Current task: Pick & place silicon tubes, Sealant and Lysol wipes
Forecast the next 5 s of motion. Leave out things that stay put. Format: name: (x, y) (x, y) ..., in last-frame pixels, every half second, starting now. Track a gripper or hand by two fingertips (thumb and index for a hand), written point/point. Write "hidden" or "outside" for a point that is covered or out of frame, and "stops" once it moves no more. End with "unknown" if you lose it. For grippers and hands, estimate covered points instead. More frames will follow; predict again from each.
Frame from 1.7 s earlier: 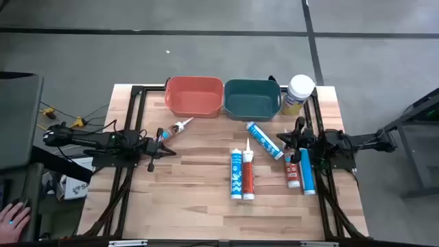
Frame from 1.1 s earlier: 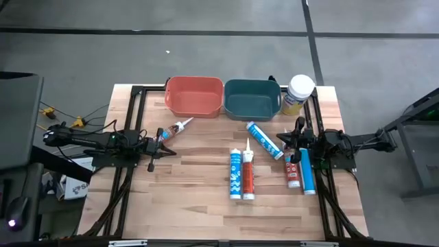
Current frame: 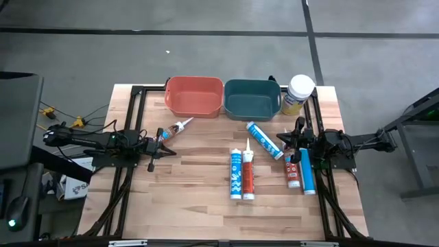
robot's left gripper: (176, 155)/(176, 155) (176, 155)/(176, 155) (177, 149)/(177, 149) (177, 141)/(177, 142) (172, 121)/(176, 133) (167, 112)/(173, 123) (172, 113)/(177, 125) (162, 114)/(168, 124) (156, 114)/(164, 122) (159, 117)/(166, 125) (165, 123)/(172, 133)

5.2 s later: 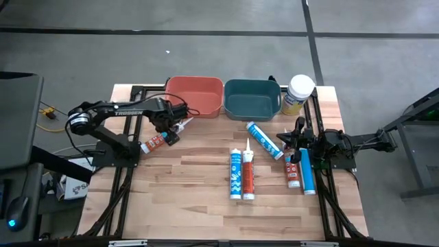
orange sealant tube with nozzle: (165, 136) (165, 136) (166, 139) (165, 137) (165, 137) (165, 138) (166, 138) (167, 140) (175, 145) (183, 143) (186, 126)
robot's left gripper: (161, 127)/(169, 138) (161, 133)/(168, 143) (161, 136)/(168, 146) (162, 138)/(168, 147) (161, 139)/(167, 147) (162, 140)/(166, 146) (163, 141)/(167, 147) (164, 143)/(168, 149) (173, 149)/(176, 155) (183, 145)/(184, 152) (182, 120)/(183, 128)

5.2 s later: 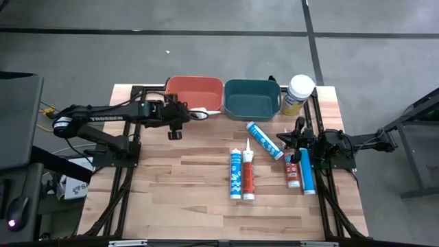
orange sealant tube with nozzle: (186, 116) (191, 100) (196, 93) (200, 88) (199, 87) (197, 88) (196, 89) (196, 91) stops
hand on the left: outside outside outside (169, 244)/(170, 233) (168, 243)/(169, 229) (166, 242)/(167, 226) (165, 242)/(166, 222) (168, 244)/(168, 226) outside outside outside
hand on the right: outside outside outside (184, 246)/(188, 241) (178, 245)/(179, 238) (177, 244)/(177, 237) (178, 245)/(179, 237) (182, 246)/(185, 240) outside outside outside
robot's left gripper: (183, 109)/(183, 117) (186, 92)/(186, 100) (194, 82)/(194, 90) (197, 82)/(198, 90) (197, 84)/(197, 91) (195, 85)/(195, 92) (193, 81)/(195, 93) (195, 82)/(197, 93) (202, 84)/(207, 95) (211, 98)/(218, 108) (218, 120)/(223, 130)

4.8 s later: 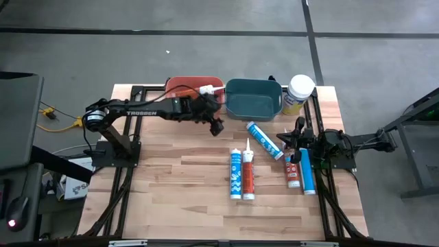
robot's left gripper: (217, 112)/(224, 121) (215, 130)/(223, 139) (225, 152)/(233, 158) (229, 162)/(240, 168) (233, 163)/(245, 169) (231, 166)/(243, 171) (230, 168)/(242, 173) (230, 171)/(242, 175) (226, 172)/(237, 176) (219, 170)/(229, 176) (221, 170)/(229, 175)

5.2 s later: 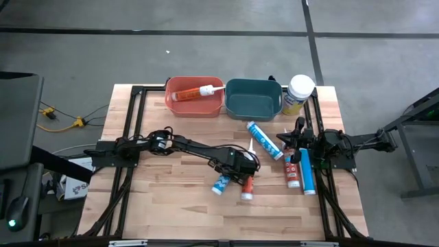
blue silicone tube: (228, 175) (227, 170) (226, 164) (229, 157) (231, 144) (233, 132) (237, 124) (241, 124) (248, 124) (253, 123) (255, 122)
robot's left gripper: (221, 170)/(228, 174) (221, 168)/(227, 174) (221, 160)/(226, 167) (224, 151)/(228, 159) (228, 139)/(232, 148) (237, 133)/(238, 142) (240, 121)/(241, 129) (243, 120)/(244, 129) (252, 121)/(252, 131) (259, 120)/(259, 129) (259, 120)/(259, 129)

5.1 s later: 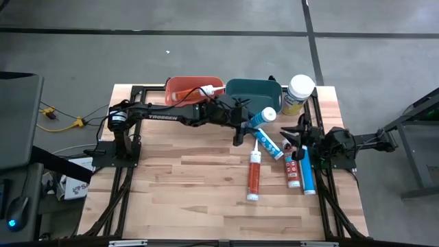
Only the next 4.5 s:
blue silicone tube: (255, 122) (257, 122) (257, 123) (257, 126) (257, 126) (256, 126) (258, 117) (258, 100) (257, 87) (258, 91)
robot's left gripper: (260, 120)/(260, 129) (261, 120)/(261, 130) (261, 120)/(261, 130) (261, 123)/(260, 133) (261, 124)/(260, 133) (252, 114)/(255, 129) (234, 114)/(238, 128) (214, 128)/(217, 141) (204, 140)/(209, 151) (203, 146)/(209, 158)
robot's right gripper: (280, 132)/(281, 128) (280, 133)/(282, 120) (261, 130)/(264, 116) (245, 132)/(246, 118) (244, 127)/(246, 118) (244, 126)/(247, 117) (246, 119)/(249, 110) (244, 97)/(246, 89) (244, 90)/(246, 83) (248, 96)/(249, 89)

